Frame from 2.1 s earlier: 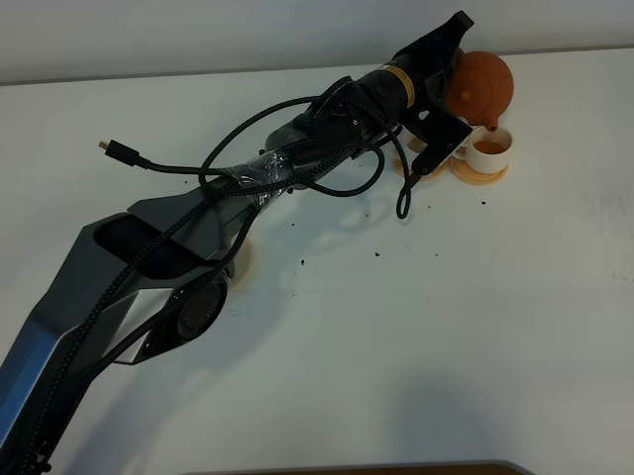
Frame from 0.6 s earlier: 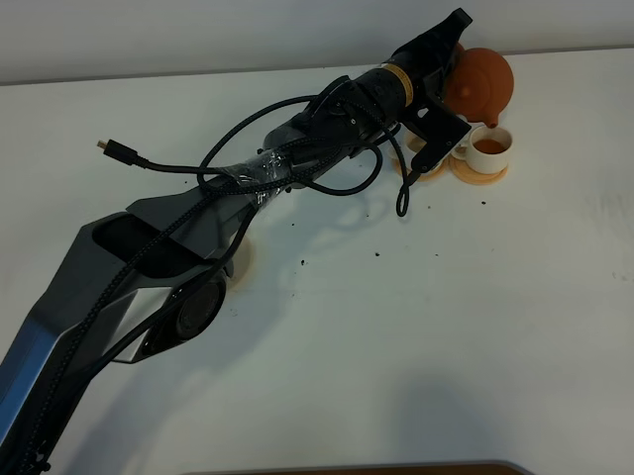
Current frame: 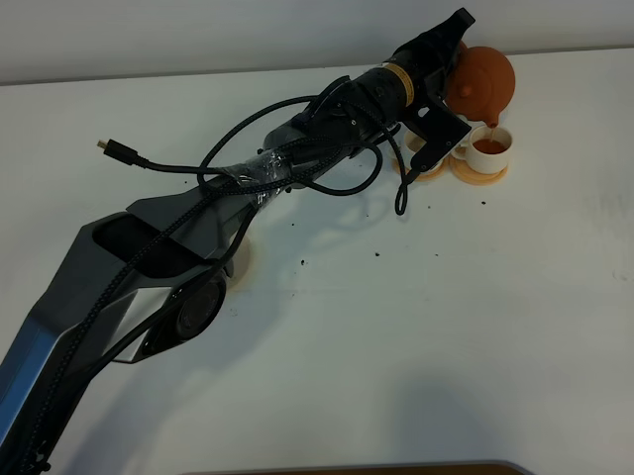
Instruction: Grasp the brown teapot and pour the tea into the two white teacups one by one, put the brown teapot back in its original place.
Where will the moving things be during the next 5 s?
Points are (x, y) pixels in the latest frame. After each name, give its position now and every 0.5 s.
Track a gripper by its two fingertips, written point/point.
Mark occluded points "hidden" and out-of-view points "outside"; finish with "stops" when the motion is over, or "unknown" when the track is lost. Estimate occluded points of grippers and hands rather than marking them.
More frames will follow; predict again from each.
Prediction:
black robot gripper: (457, 53)/(452, 47) (459, 52)/(454, 45) (460, 50)/(455, 43) (458, 48)/(453, 41) (457, 47)/(452, 40) (459, 45)/(454, 38) (460, 45)/(455, 38) stops

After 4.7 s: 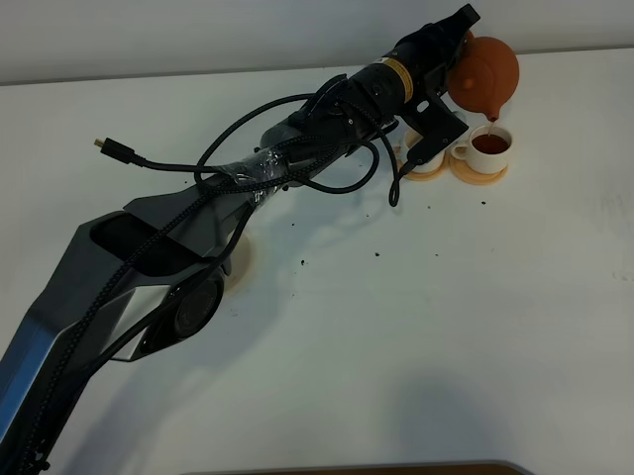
brown teapot: (482, 74) (482, 74) (483, 73) (481, 71) (463, 42) (454, 75) (454, 120) (457, 166) (457, 182) (451, 185) (410, 122)
black robot gripper: (464, 43)/(459, 36) (463, 43)/(459, 36) (460, 43)/(455, 36) (450, 46)/(446, 38) (424, 27)/(421, 19) (414, 79)/(407, 72) (413, 138)/(404, 131) (416, 192)/(405, 185) (420, 213)/(409, 206) (418, 219)/(406, 212) (372, 153)/(361, 146)

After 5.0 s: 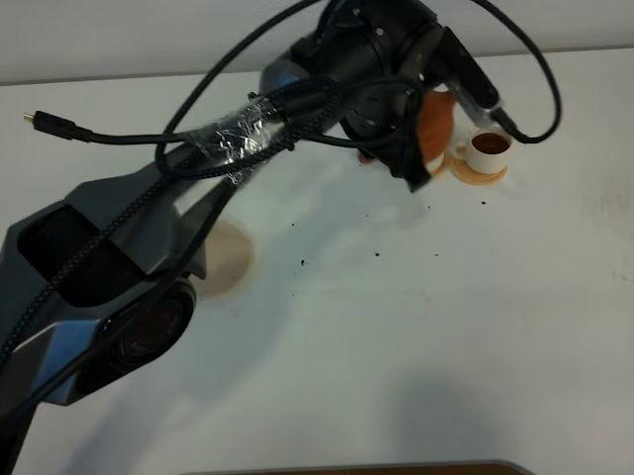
brown teapot: (413, 126) (380, 80) (392, 68) (391, 80) (397, 83) (398, 84) (399, 73) (401, 81) (411, 75) (420, 74) (427, 73)
black robot gripper: (374, 156)/(363, 149) (348, 111)/(338, 103) (349, 77)/(343, 69) (353, 71)/(349, 63) (367, 59)/(363, 51) (374, 54)/(370, 47) (382, 39)/(377, 32) (389, 44)/(384, 38) (399, 37)/(394, 31) (410, 33)/(404, 27) (417, 29)/(411, 23)

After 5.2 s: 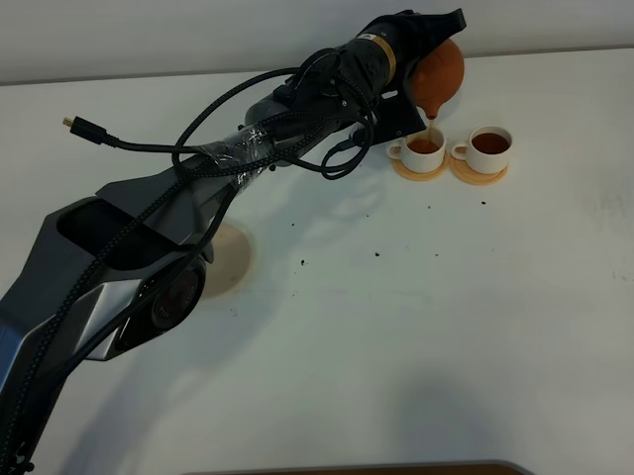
brown teapot: (429, 71) (431, 69) (433, 67) (436, 65) (436, 64) (436, 63) (427, 72) (412, 63) (397, 45) (376, 84) (379, 129)
black robot gripper: (419, 27)/(413, 21) (422, 24)/(416, 18) (426, 21)/(420, 15) (430, 19)/(424, 13) (431, 18)/(425, 12) (432, 17)/(426, 11) (419, 28)/(414, 22) (393, 29)/(387, 22) (365, 23)/(360, 15) (335, 99)/(326, 91) (343, 160)/(332, 153)

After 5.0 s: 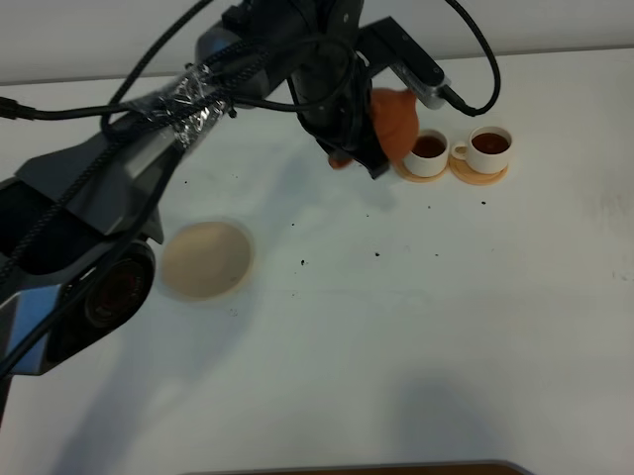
brown teapot: (377, 127) (393, 147) (356, 106) (281, 153) (204, 235) (196, 246) (186, 240) (195, 250) (199, 253) stops
black robot gripper: (342, 158)/(331, 150) (361, 180)/(349, 173) (316, 145)/(304, 138) (244, 194)/(231, 187) (176, 275)/(163, 268) (170, 288)/(157, 282) (162, 282)/(149, 276) (172, 292)/(159, 285) (175, 296)/(161, 289) (163, 294)/(142, 284) (145, 289)/(114, 275)

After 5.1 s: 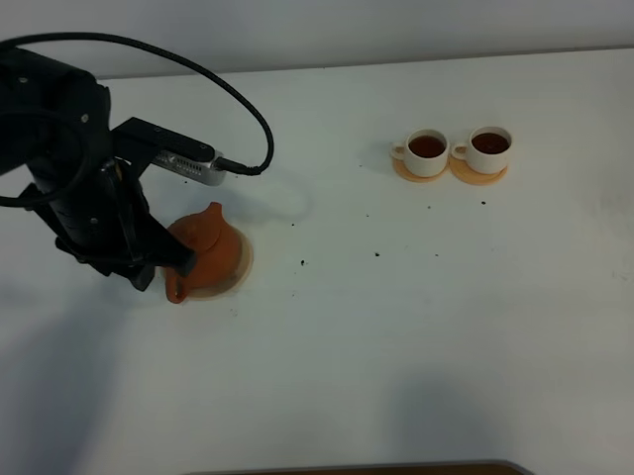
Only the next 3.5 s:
black robot gripper: (143, 288)/(110, 274) (54, 321)/(19, 318) outside outside outside outside outside outside

